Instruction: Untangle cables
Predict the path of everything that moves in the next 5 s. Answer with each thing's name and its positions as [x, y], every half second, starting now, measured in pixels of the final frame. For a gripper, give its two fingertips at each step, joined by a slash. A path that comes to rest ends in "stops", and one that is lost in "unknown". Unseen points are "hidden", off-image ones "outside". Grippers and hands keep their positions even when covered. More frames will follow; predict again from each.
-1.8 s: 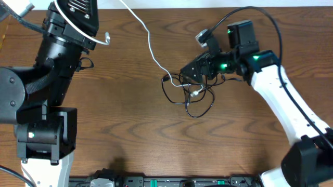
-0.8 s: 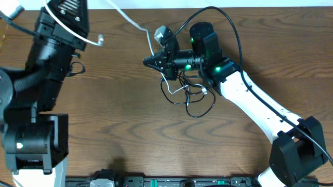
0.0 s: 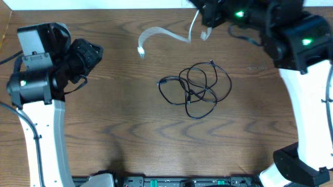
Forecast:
white cable: [174, 32] [260, 40] [302, 23] [323, 26] [324, 26] hidden hidden hidden hidden [324, 25] [324, 25]
black cable with large plug: [197, 89] [197, 89] [197, 89] [197, 89] [197, 89] [197, 89] [197, 89] [196, 86] [183, 74] [144, 58] [143, 61]
robot's left gripper: [96, 55]/[103, 47] [101, 54]/[107, 49] [113, 53]/[120, 49] [114, 51]/[119, 47] [117, 51]/[123, 48] [161, 67]/[168, 66] [192, 83]/[207, 78] [208, 88]/[210, 87] [197, 50]/[198, 50] outside [137, 22]/[138, 21]
robot's right gripper: outside outside outside outside [325, 30]/outside [253, 42]/[272, 50] [259, 45]/[282, 53] [261, 46]/[284, 55] [248, 48]/[271, 56] [219, 46]/[235, 50] [189, 46]/[196, 30]

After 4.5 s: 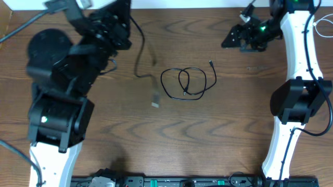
black cable with large plug: [144, 58] [143, 61] [143, 66] [143, 70] [143, 73] [131, 77] [116, 80] [105, 79] stops
robot's left gripper: outside [137, 22]/[137, 21] [138, 26]/[139, 25] [140, 27]/[140, 26] [134, 34]/[134, 31] [113, 43]/[121, 27] [103, 63]/[118, 53] [62, 57]/[77, 48] [55, 65]/[69, 58] [61, 65]/[72, 61] [68, 70]/[71, 69]
robot's right gripper: [221, 46]/[238, 50] [189, 46]/[196, 32] [164, 53]/[164, 29] [142, 46]/[146, 35] [144, 32]/[144, 32] outside outside [228, 8]/[228, 8] [227, 17]/[227, 17] stops

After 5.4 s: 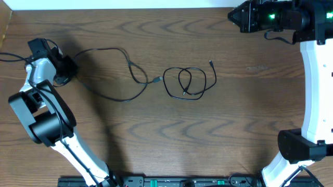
black cable with large plug: [114, 74] [136, 56] [152, 55] [161, 53] [169, 58] [193, 47] [269, 46] [321, 87] [321, 92] [316, 110] [317, 109]
robot's left gripper: [79, 69]/[80, 69] [109, 32]/[109, 31] [141, 10]/[141, 9] [151, 9]/[151, 8] [166, 13]/[166, 12] [168, 21]/[170, 6] [166, 27]/[172, 17] [164, 38]/[172, 32] [163, 38]/[172, 32] [163, 38]/[172, 32] [174, 41]/[184, 38]
robot's right gripper: [228, 17]/[228, 17] [203, 18]/[203, 18] [178, 30]/[181, 28] [166, 36]/[172, 28] [161, 37]/[163, 33] [191, 17]/[191, 17] outside outside outside outside outside

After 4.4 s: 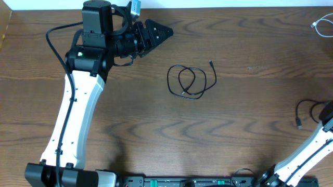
black cable with small plugs: [191, 82] [191, 82] [191, 82] [191, 82] [191, 82] [191, 82] [192, 82] [194, 87] [191, 74] [190, 71] [190, 71]
robot's left gripper: [163, 38]/[172, 32] [174, 41]/[184, 38] [172, 45]/[183, 44] [160, 70]/[172, 68] [160, 83]/[170, 80] [167, 94]/[176, 89] [172, 94]/[179, 90] [178, 91]/[179, 90] [184, 52]/[185, 52] [146, 49]/[147, 48] [126, 55]/[127, 54]
robot's right gripper: outside outside outside [283, 24]/[306, 30] [278, 30]/[302, 36] [277, 32]/[301, 38] [278, 32]/[301, 38] [276, 36]/[300, 43] [251, 36]/[269, 39] [207, 42]/[224, 38] [188, 54]/[207, 52]

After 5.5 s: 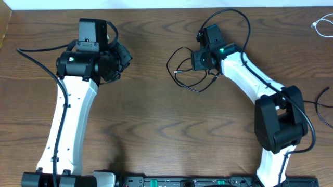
black cable with small plugs: [190, 71] [190, 71] [190, 72] [191, 72] [190, 74] [199, 76] [246, 66] [294, 72] [316, 74] [317, 70] [317, 68]
robot's left gripper: [128, 59]/[129, 58] [128, 59]/[129, 58] [128, 60]/[129, 59] [128, 60]/[129, 59] [128, 62]/[129, 61] [128, 63]/[129, 62] [128, 62]/[129, 61] [128, 62]/[129, 61] [128, 60]/[129, 59] [128, 60]/[129, 59] [119, 68]/[139, 50]
robot's right gripper: [193, 62]/[206, 60] [194, 52]/[207, 51] [195, 62]/[204, 60] [198, 66]/[206, 65] [200, 72]/[204, 73] [211, 76]/[211, 76] [274, 51]/[274, 51] outside outside outside [278, 23]/[307, 33]

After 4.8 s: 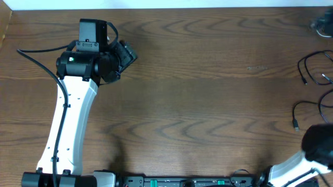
robot's left gripper: [120, 67]/[137, 51] [119, 68]/[139, 50] [119, 68]/[139, 50] [119, 68]/[139, 50] [119, 68]/[139, 50] [119, 68]/[139, 50] [119, 68]/[139, 50] [119, 68]/[139, 50] [111, 67]/[133, 51] [100, 68]/[127, 65] [102, 95]/[130, 97]
robot's right gripper: [310, 20]/outside [262, 35]/[294, 39] [267, 42]/[301, 45] [262, 38]/[297, 38] [263, 86]/[297, 86] [253, 100]/[281, 101] [250, 103]/[278, 104] stops

